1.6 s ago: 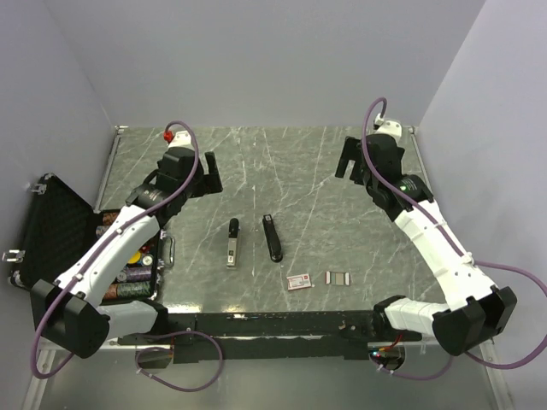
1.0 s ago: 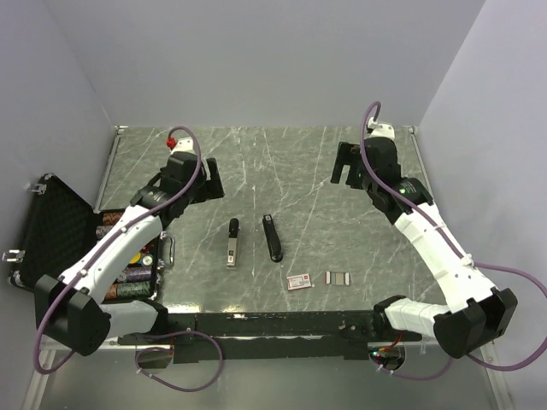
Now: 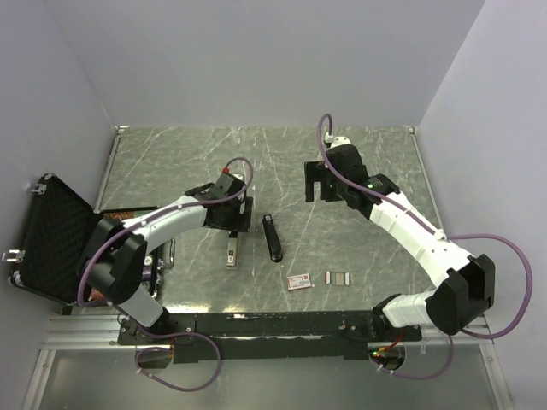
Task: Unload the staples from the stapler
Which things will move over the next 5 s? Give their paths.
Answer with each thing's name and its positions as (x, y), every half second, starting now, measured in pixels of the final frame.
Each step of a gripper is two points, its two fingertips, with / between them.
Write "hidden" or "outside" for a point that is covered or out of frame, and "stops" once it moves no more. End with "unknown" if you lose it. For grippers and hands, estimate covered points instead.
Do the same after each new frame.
beige and black stapler: (232, 243) (233, 245) (234, 247) (234, 249) (230, 250) (226, 251) (223, 249) (221, 246) (224, 247) (227, 249) (228, 249)
black stapler: (273, 237) (273, 237) (273, 237) (273, 237) (273, 237) (273, 237) (274, 237) (273, 232) (268, 219) (262, 202) (258, 191)
robot's left gripper: (221, 227)/(246, 230) (226, 228)/(243, 230) (233, 229)/(239, 230) (240, 235)/(247, 237) (232, 237)/(239, 240) (227, 235)/(234, 238) (223, 230)/(231, 233) (222, 228)/(229, 231) (226, 229)/(233, 232) (229, 232)/(236, 236) (230, 233)/(237, 236)
robot's right gripper: (307, 192)/(336, 189) (304, 196)/(332, 192) (301, 200)/(329, 195) (283, 227)/(307, 216) (270, 246)/(294, 237) (267, 240)/(287, 235) (270, 240)/(282, 237) (273, 236)/(280, 233) (267, 215)/(273, 210) (262, 204)/(263, 198) (262, 194)/(262, 187)

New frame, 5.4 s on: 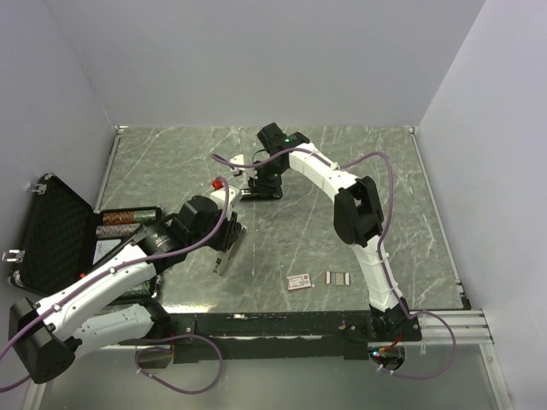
beige and black stapler: (228, 249) (229, 249) (230, 249) (231, 249) (235, 250) (248, 258) stops
robot's left gripper: (230, 233)/(237, 236) (231, 233)/(237, 236) (231, 233)/(238, 237) (231, 233)/(238, 237) (237, 234)/(243, 238) (256, 244)/(261, 250) (262, 244)/(265, 251) (263, 250)/(266, 258) (262, 241)/(272, 268) (260, 223)/(275, 251) (258, 240)/(271, 265)
robot's right gripper: (263, 195)/(262, 188) (262, 193)/(261, 187) (260, 195)/(259, 186) (252, 191)/(252, 168) (260, 175)/(275, 150) (280, 192)/(304, 181) (294, 209)/(319, 205) (300, 219)/(325, 215) (302, 220)/(327, 215) (299, 229)/(324, 221) (299, 230)/(324, 223)

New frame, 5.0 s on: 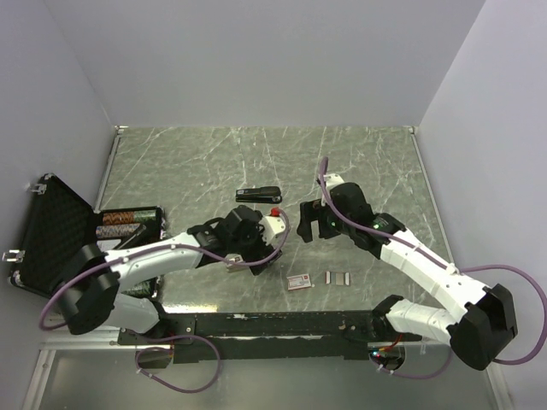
robot's left gripper: (258, 239)/(271, 265) (260, 244)/(270, 264) (261, 249)/(267, 262) (261, 252)/(265, 259) (266, 249)/(269, 257) (264, 255)/(266, 264) (263, 257)/(264, 266) (261, 258)/(262, 267) (260, 256)/(262, 266) (265, 244)/(267, 254) (266, 247)/(268, 257)
robot's right gripper: (299, 230)/(323, 223) (299, 234)/(324, 227) (299, 235)/(323, 227) (299, 235)/(323, 227) (296, 243)/(312, 233) (287, 244)/(287, 242) (278, 253)/(278, 253) (274, 258)/(274, 258) (277, 274)/(277, 274) (274, 276)/(274, 276) (283, 262)/(283, 262)

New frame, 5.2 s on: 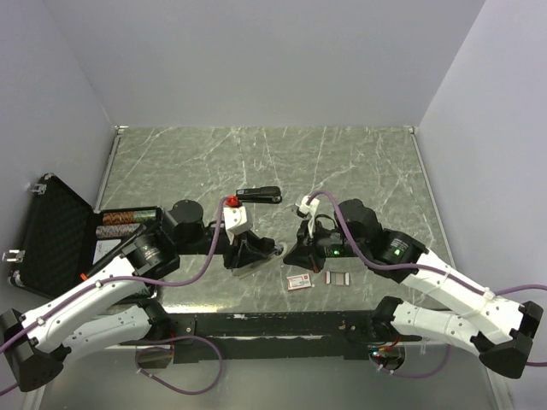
beige and black stapler: (258, 258) (257, 258) (256, 260) (253, 262) (256, 260) (258, 260) (259, 259) (258, 255) (254, 247) (251, 243) (253, 242)
robot's left gripper: (266, 247)/(268, 257) (267, 248)/(269, 258) (266, 248)/(268, 258) (264, 248)/(267, 258) (268, 250)/(270, 259) (268, 249)/(271, 258) (269, 246)/(272, 255) (270, 238)/(273, 247) (263, 229)/(268, 237) (256, 224)/(262, 231) (257, 224)/(264, 230)
robot's right gripper: (283, 259)/(283, 259) (284, 247)/(284, 247) (277, 245)/(277, 245) (281, 259)/(281, 259) (284, 248)/(284, 248) (282, 243)/(282, 243) (276, 245)/(276, 245) (271, 246)/(271, 246) (265, 241)/(265, 241) (259, 238)/(259, 238) (253, 238)/(253, 238)

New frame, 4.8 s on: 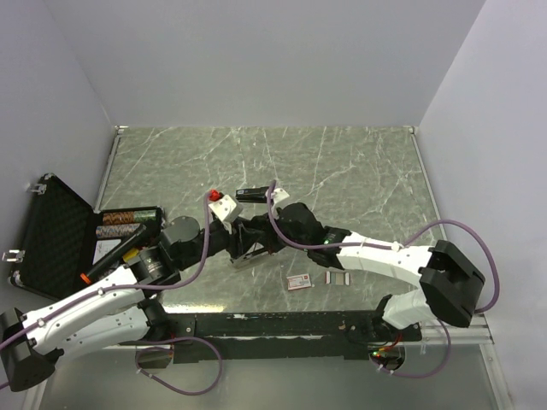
beige and black stapler: (253, 243) (252, 240) (251, 237) (250, 236) (251, 237) (237, 219) (235, 210) (242, 220) (254, 238) (259, 250) (257, 253)
robot's left gripper: (258, 224)/(264, 231) (255, 219)/(262, 225) (250, 212)/(258, 217) (249, 210)/(258, 214) (252, 211)/(260, 215) (231, 193)/(240, 195) (229, 192)/(238, 194) (237, 201)/(245, 204) (259, 224)/(265, 232) (267, 238)/(271, 247) (266, 237)/(269, 246)
robot's right gripper: (256, 238)/(256, 238) (250, 236)/(250, 236) (249, 235)/(249, 235) (249, 235)/(249, 235) (251, 236)/(251, 236) (248, 261)/(248, 261) (253, 254)/(253, 254) (261, 223)/(261, 223) (281, 215)/(281, 215) (276, 228)/(276, 228) (272, 237)/(272, 237)

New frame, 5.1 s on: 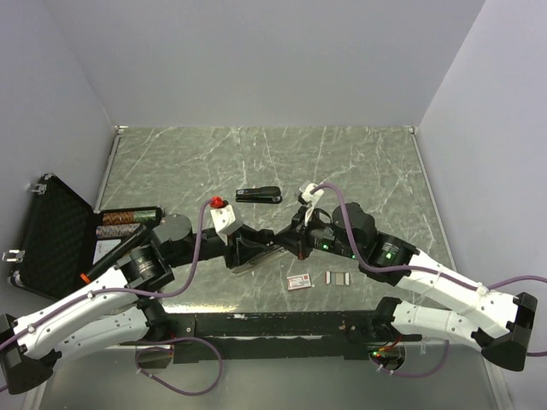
beige and black stapler: (257, 253) (254, 246) (248, 241) (246, 237) (243, 237) (245, 235) (244, 236) (247, 230) (255, 208) (243, 200) (254, 219)
robot's left gripper: (265, 236)/(269, 246) (261, 225)/(266, 233) (256, 216)/(262, 224) (255, 203)/(262, 210) (255, 202)/(263, 207) (255, 200)/(263, 204) (257, 196)/(266, 199) (258, 193)/(267, 196) (249, 186)/(258, 189) (238, 185)/(247, 189) (252, 206)/(259, 212)
robot's right gripper: (272, 238)/(272, 238) (265, 242)/(265, 242) (263, 240)/(263, 240) (254, 253)/(254, 253) (247, 252)/(247, 252) (243, 252)/(243, 252) (238, 263)/(238, 263) (240, 263)/(240, 263) (253, 258)/(253, 258) (263, 249)/(263, 249) (271, 219)/(271, 219)

